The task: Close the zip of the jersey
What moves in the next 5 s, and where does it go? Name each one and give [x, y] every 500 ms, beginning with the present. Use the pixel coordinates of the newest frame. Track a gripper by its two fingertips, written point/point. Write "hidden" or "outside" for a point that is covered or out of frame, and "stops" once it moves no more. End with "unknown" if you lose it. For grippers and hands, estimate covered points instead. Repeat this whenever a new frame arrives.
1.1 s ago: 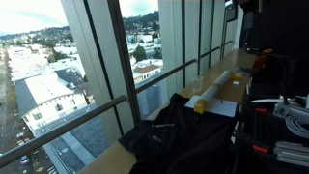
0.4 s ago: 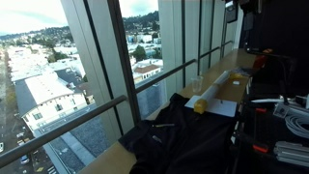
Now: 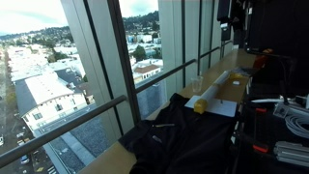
gripper: [237, 44]/[226, 41] [213, 76]/[203, 80] [210, 95]/[202, 102] [207, 103]/[201, 111] [200, 108]/[193, 117] [198, 113]/[192, 122] [199, 112]/[193, 122] [198, 116]/[195, 120] [195, 116]/[195, 117] [195, 118]/[194, 119] [193, 123]/[193, 124]

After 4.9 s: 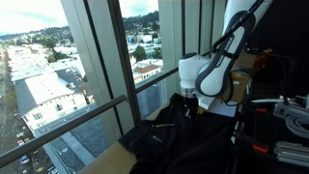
gripper: [194, 122]/[194, 122] [190, 128]/[189, 129] [184, 138]/[184, 139] [171, 153]/[170, 155] [160, 171]/[159, 172] outside [164, 172]/[163, 172] [178, 158]/[174, 163] [182, 122]/[173, 133] [193, 82]/[183, 90] [200, 55]/[191, 59]

